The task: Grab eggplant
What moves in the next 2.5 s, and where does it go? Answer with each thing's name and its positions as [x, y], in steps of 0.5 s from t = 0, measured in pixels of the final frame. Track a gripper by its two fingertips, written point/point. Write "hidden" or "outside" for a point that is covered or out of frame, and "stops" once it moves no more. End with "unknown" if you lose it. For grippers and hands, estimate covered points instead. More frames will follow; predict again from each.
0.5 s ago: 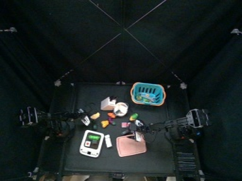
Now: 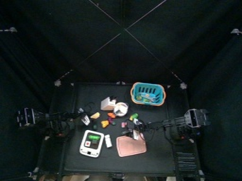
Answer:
robot's left gripper: [93, 113]/[97, 119] [96, 115]/[98, 122] [98, 121]/[98, 129] [97, 129]/[95, 138] [97, 131]/[94, 140] [97, 131]/[94, 140]
robot's right gripper: [125, 136]/[125, 127] [119, 133]/[120, 125] [111, 130]/[114, 122] [110, 126]/[112, 119] stops

